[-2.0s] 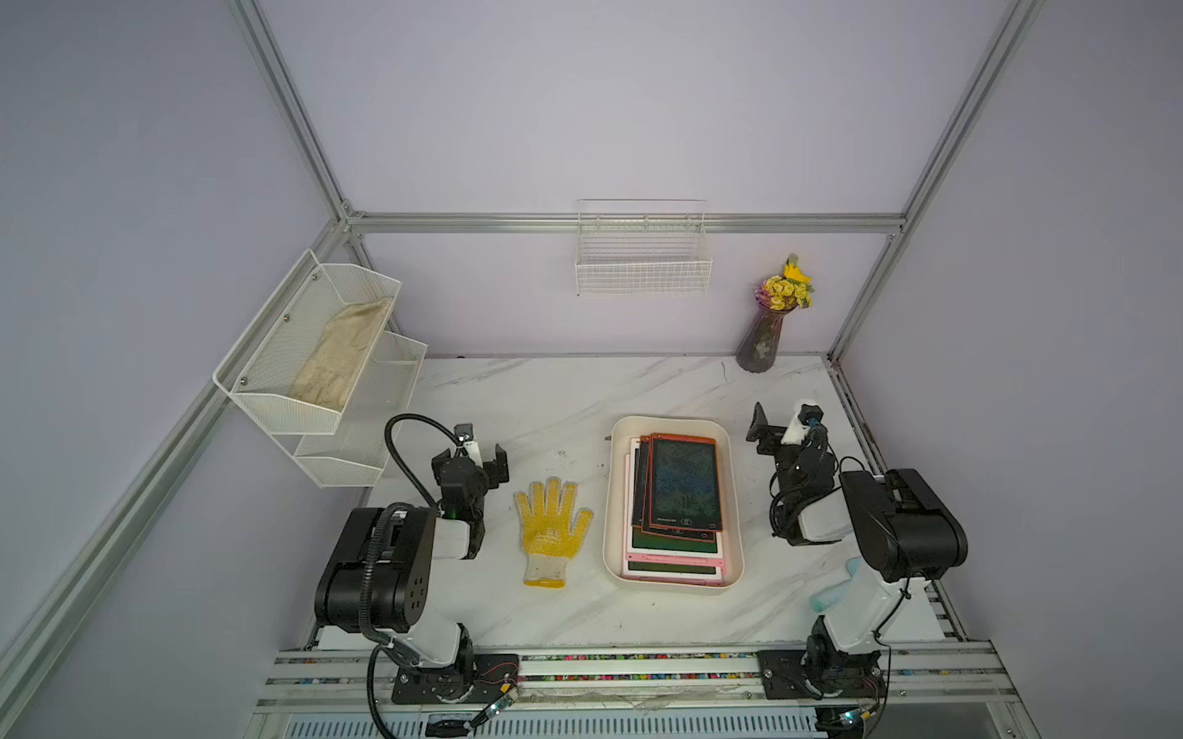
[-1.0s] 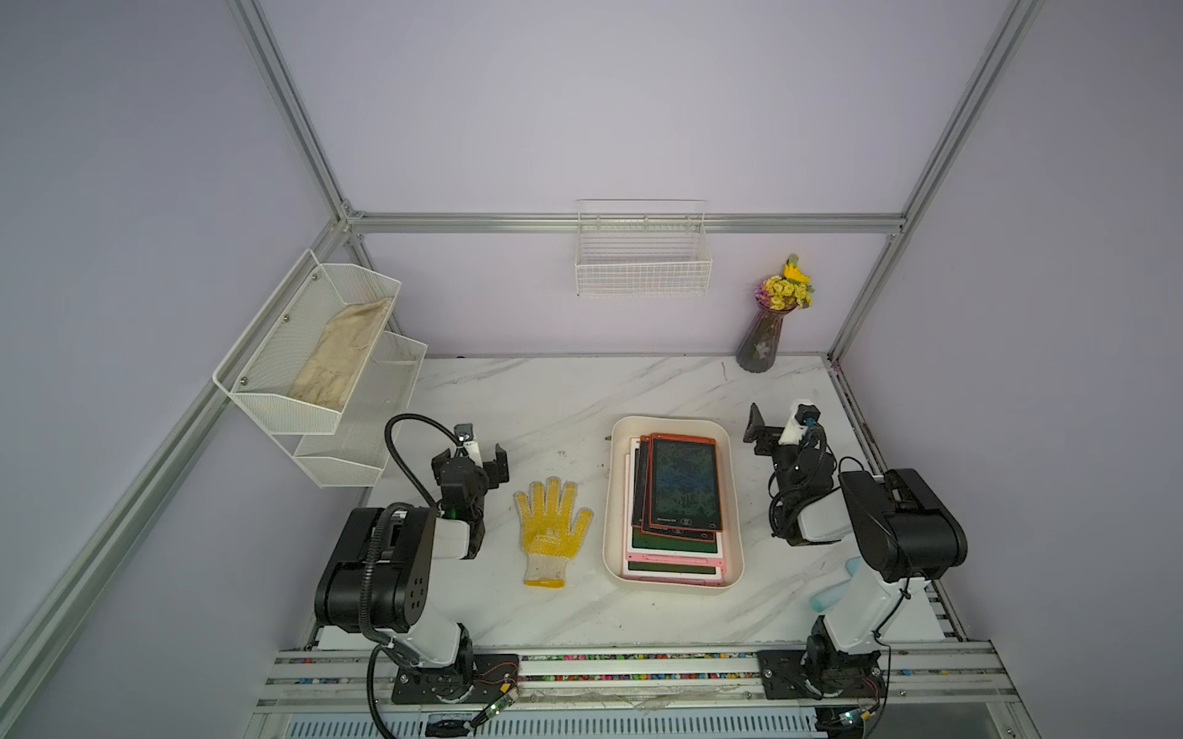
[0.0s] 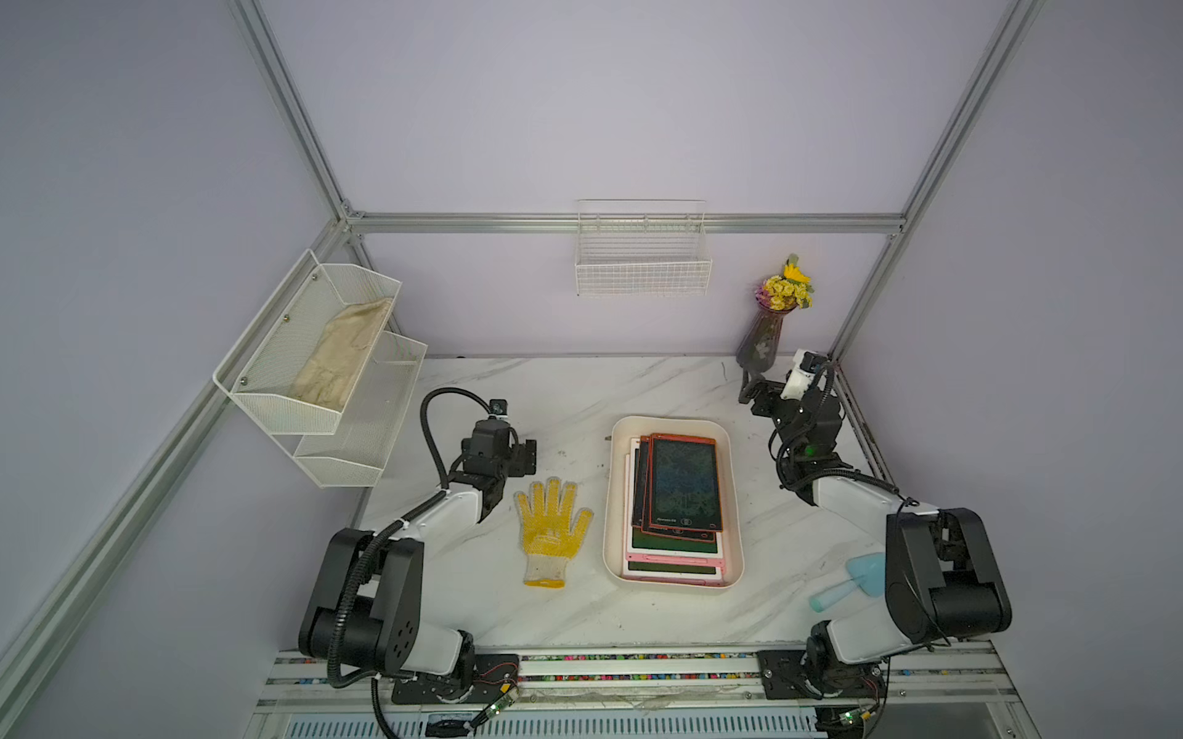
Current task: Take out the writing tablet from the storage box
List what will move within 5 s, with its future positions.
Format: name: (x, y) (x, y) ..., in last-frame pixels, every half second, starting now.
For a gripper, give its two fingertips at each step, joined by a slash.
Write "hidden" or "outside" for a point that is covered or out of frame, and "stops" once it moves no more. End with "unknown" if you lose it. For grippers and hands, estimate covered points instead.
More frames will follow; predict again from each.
cream storage box: (673, 503) (673, 503) (673, 503) (673, 503) (682, 498) (698, 492) (726, 476) (773, 447) (783, 447) stops
red writing tablet, greenish screen: (684, 484) (684, 484) (684, 484) (684, 484) (693, 481) (708, 475) (735, 461) (778, 434) stops
red writing tablet, dark screen: (682, 486) (682, 486) (682, 486) (682, 486) (691, 482) (706, 476) (733, 462) (776, 436) (782, 437) stops
robot's left gripper: (481, 444)/(525, 445) (516, 465)/(561, 464) (537, 484)/(581, 484) (566, 479)/(606, 481) (596, 490)/(623, 493) (624, 470)/(647, 473) (669, 451)/(692, 453) (710, 448)/(733, 449) (724, 455)/(748, 458) (725, 441)/(751, 445) (721, 436)/(746, 439)
robot's right gripper: (749, 367)/(789, 373) (731, 397)/(764, 407) (722, 422)/(748, 433) (718, 444)/(738, 453) (723, 457)/(739, 464) (727, 441)/(741, 447) (762, 413)/(774, 419) (802, 391)/(815, 400) (812, 373)/(835, 387) (801, 372)/(823, 383) (779, 405)/(804, 417)

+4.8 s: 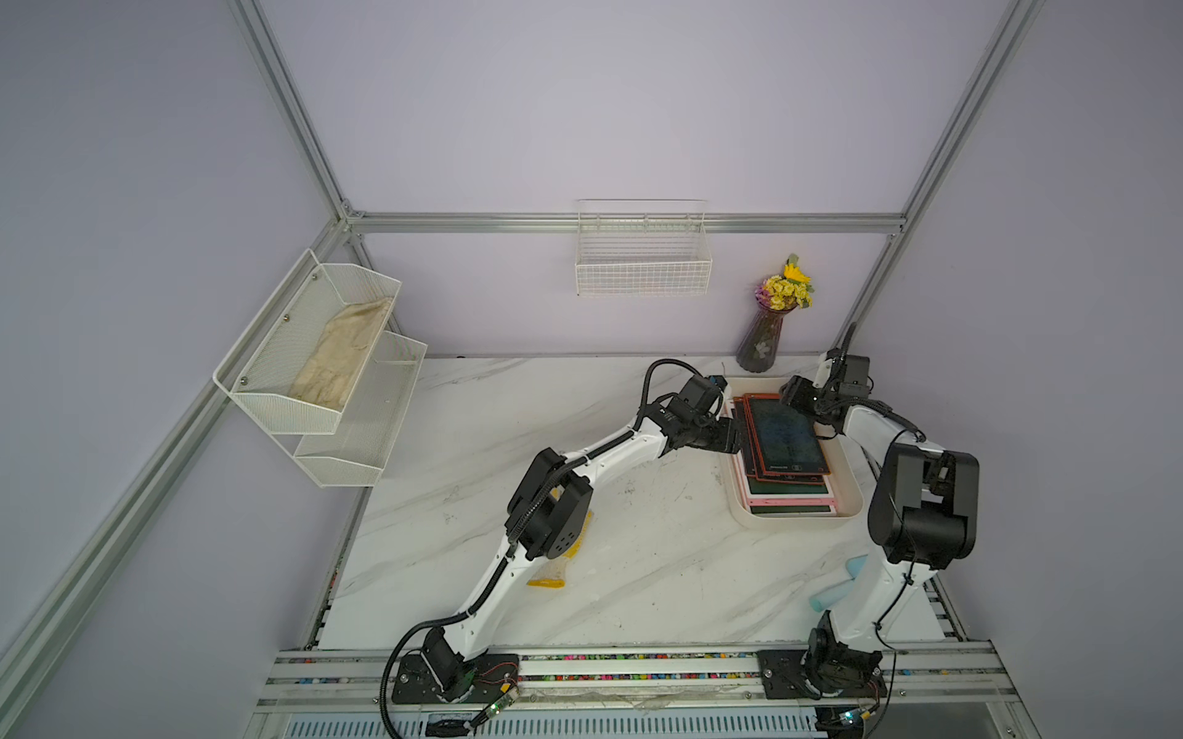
red writing tablet, greenish screen: (787, 436) (787, 436) (786, 436) (784, 436) (780, 436) (771, 440) (754, 449) (750, 446) (747, 443) (749, 427) (752, 410)
robot's left gripper: (722, 437)/(748, 440) (721, 436)/(746, 439) (721, 437)/(745, 440) (720, 440)/(745, 442) (719, 444)/(743, 446) (719, 448)/(742, 450) (718, 451)/(741, 452) (716, 452)/(738, 452) (716, 452)/(738, 452) (709, 444)/(738, 446) (694, 419)/(723, 421)
robot's right gripper: (783, 389)/(807, 400) (781, 408)/(808, 421) (787, 409)/(818, 423) (782, 410)/(811, 424) (779, 414)/(808, 428) (768, 421)/(795, 434) (759, 431)/(781, 442) (755, 424)/(767, 431) (753, 435)/(756, 437) (752, 432)/(754, 432) (763, 402)/(764, 403)

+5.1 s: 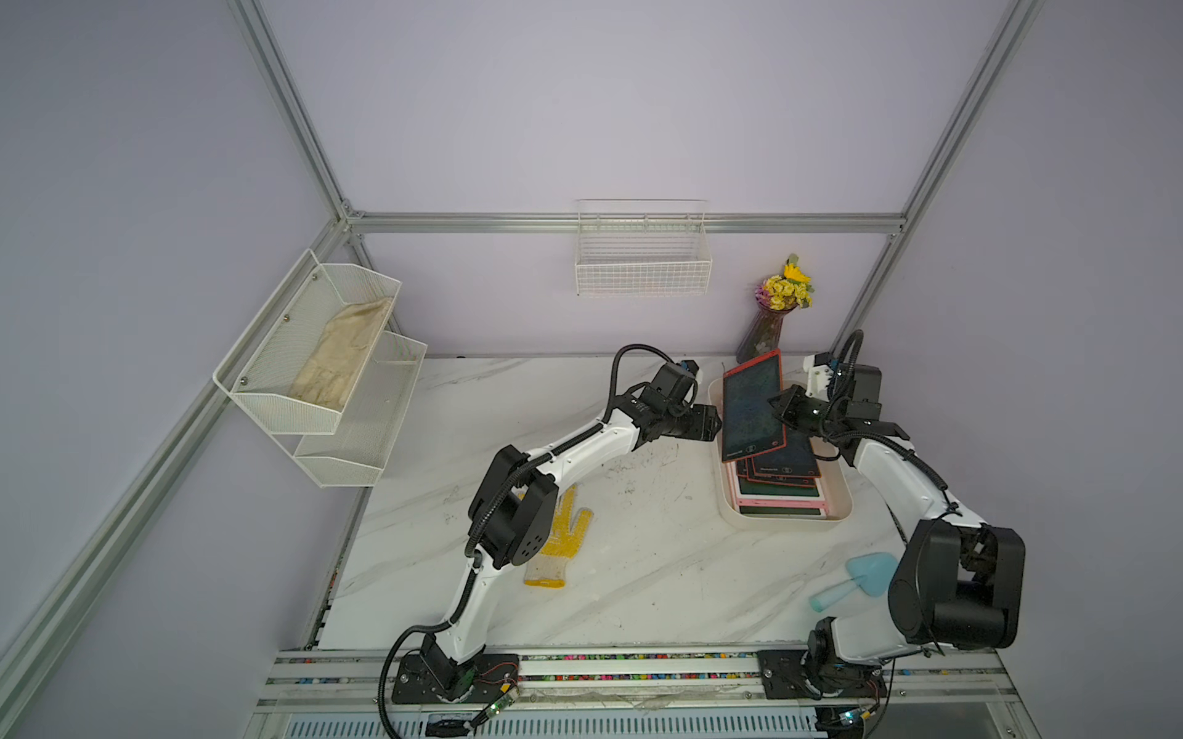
red writing tablet, greenish screen: (752, 406) (739, 377) (656, 395) (592, 398) (530, 401) (506, 412) (504, 416) (503, 419) stops
robot's left gripper: (693, 421)/(721, 424) (648, 411)/(678, 413) (566, 420)/(599, 419) (497, 438)/(537, 432) (470, 449)/(512, 437) (471, 459)/(514, 447) (475, 466)/(517, 454) stops
robot's right gripper: (765, 399)/(766, 400) (753, 370)/(754, 370) (669, 387)/(670, 387) (589, 394)/(590, 395) (538, 396)/(539, 396) (516, 409)/(517, 410) (513, 414)/(514, 415) (512, 416)/(513, 417) (509, 412)/(515, 421) (511, 413)/(523, 425) (517, 414)/(531, 425)

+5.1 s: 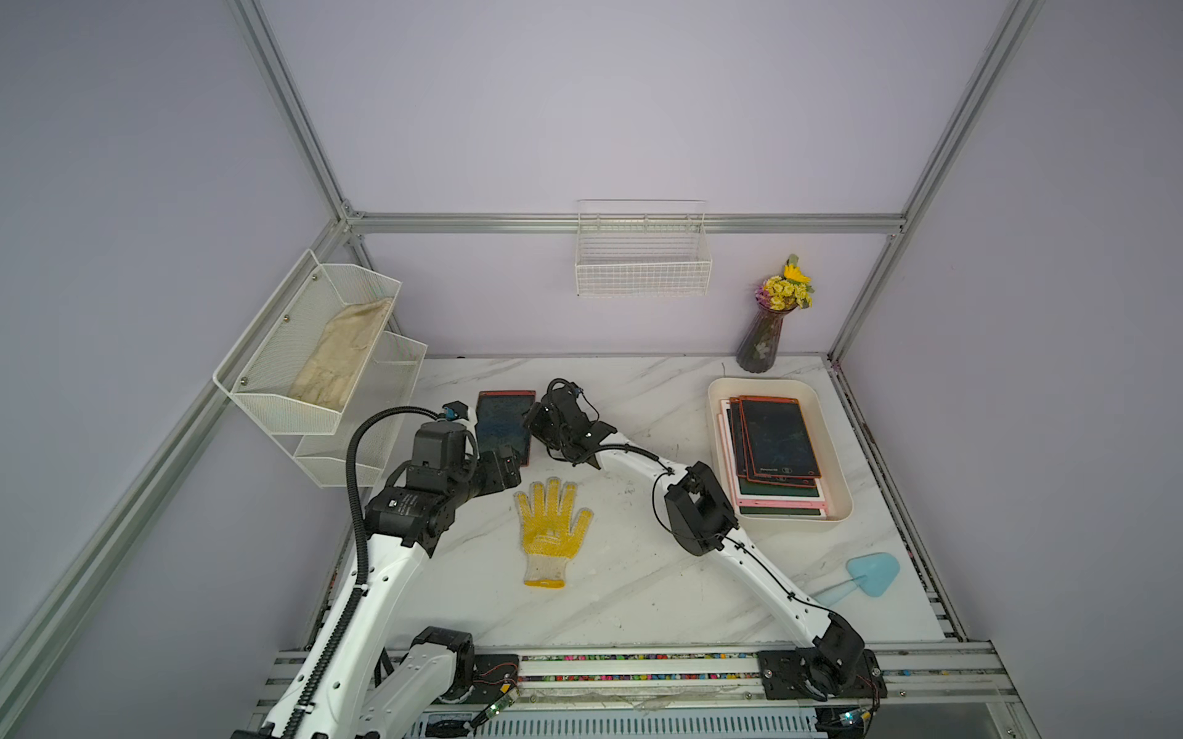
robot's left gripper: (476, 466)/(518, 456) (483, 468)/(526, 458) (520, 474)/(561, 467) (618, 450)/(658, 454) (701, 434)/(739, 442) (699, 436)/(736, 445) (699, 451)/(732, 459) (705, 447)/(738, 453) stops
robot's right gripper: (519, 414)/(534, 426) (525, 392)/(544, 401) (601, 381)/(621, 387) (748, 361)/(770, 373) (806, 382)/(829, 397) (791, 406)/(817, 421) (790, 409)/(820, 424) (786, 415)/(818, 432) (786, 414)/(819, 431) (782, 417)/(815, 434) (780, 421)/(807, 436)

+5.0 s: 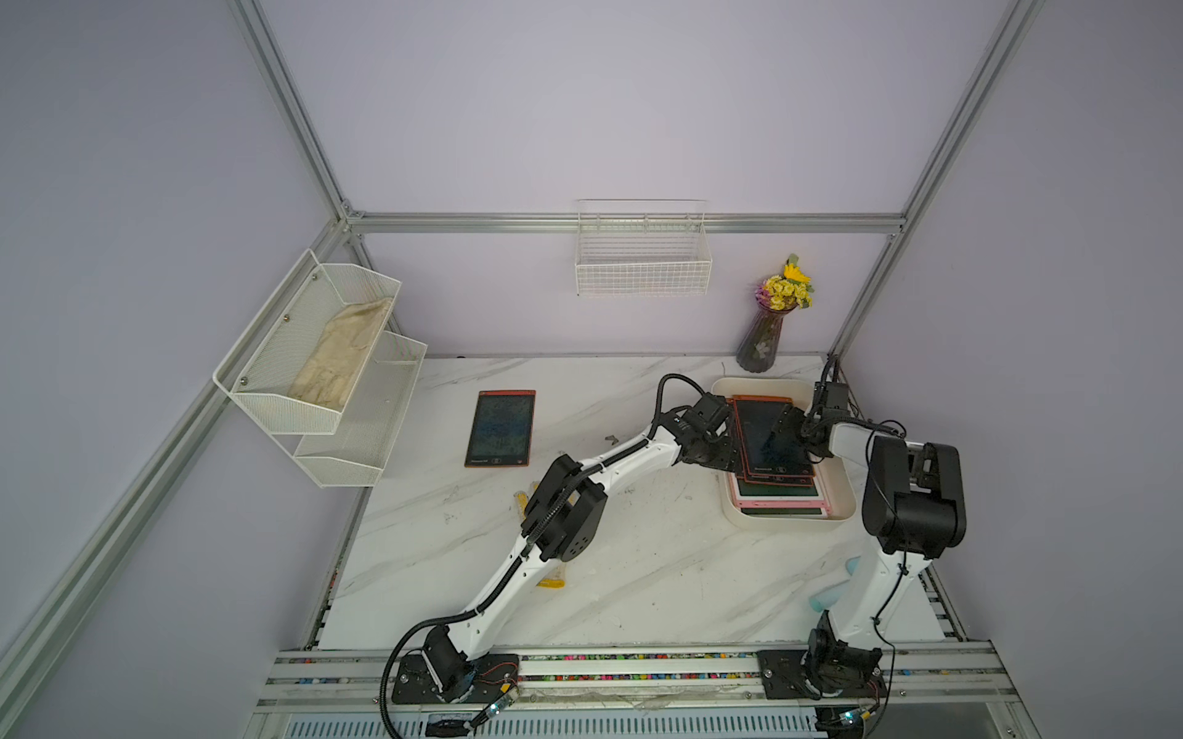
red writing tablet, dark screen: (771, 438) (769, 438) (769, 438) (769, 438) (766, 436) (764, 435) (763, 434) (759, 435) (754, 438) stops
robot's right gripper: (780, 421)/(807, 436) (779, 416)/(804, 430) (783, 431)/(810, 445) (783, 433)/(810, 448) (779, 437)/(805, 452) (777, 437)/(803, 451) (773, 434)/(797, 447) (770, 435)/(793, 448) (761, 436)/(783, 448) (756, 437)/(774, 447) (753, 438)/(771, 448)

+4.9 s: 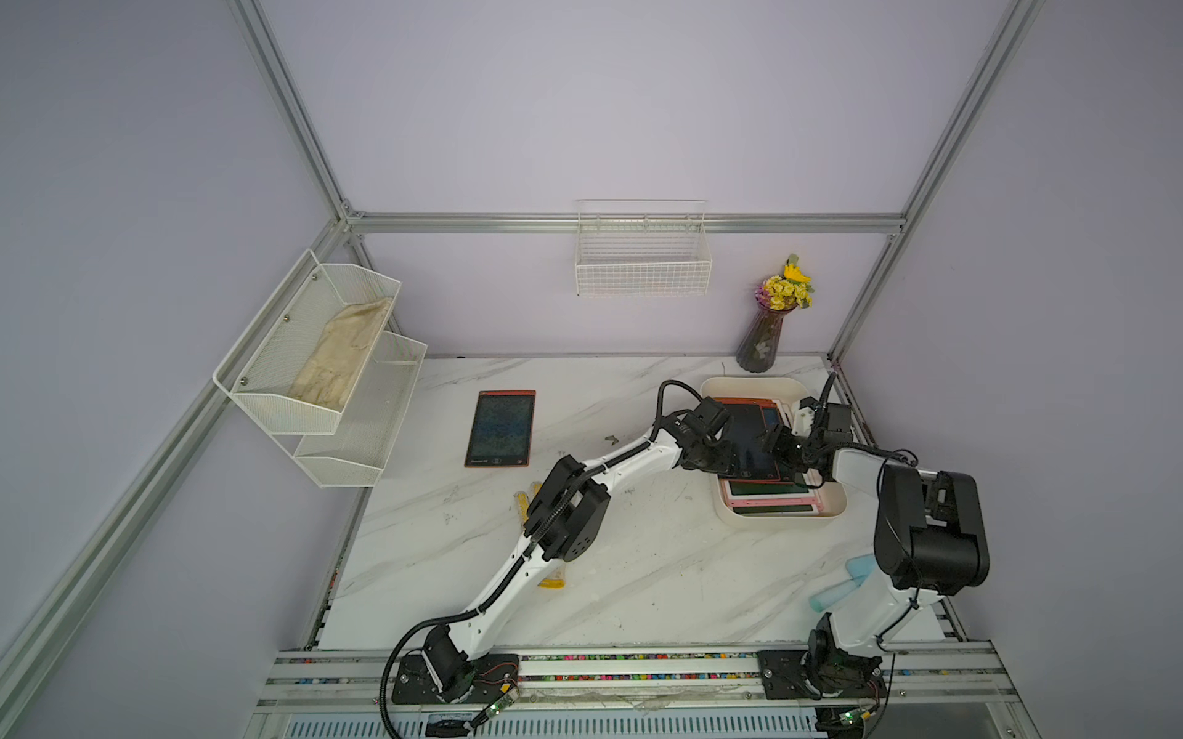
red writing tablet, dark screen: (747, 440) (743, 440) (736, 434) (733, 430) (740, 426) (756, 419) (771, 406) (775, 377) (693, 373) (620, 385) (584, 406)
robot's left gripper: (710, 463)/(740, 466) (706, 463)/(736, 467) (698, 457)/(729, 459) (706, 444)/(736, 446) (710, 440)/(739, 440) (729, 456)/(758, 458) (731, 448)/(762, 451) (704, 403)/(737, 407) (623, 399)/(661, 402) (549, 410)/(590, 410) (517, 422)/(561, 416)
robot's right gripper: (754, 438)/(772, 448) (749, 438)/(765, 446) (746, 430)/(755, 437) (734, 436)/(739, 440) (747, 432)/(748, 433) (770, 426)/(772, 427) (783, 417)/(784, 418) (793, 392)/(794, 393) (706, 379)/(708, 380) (638, 394)/(639, 395) (595, 418)/(596, 419)

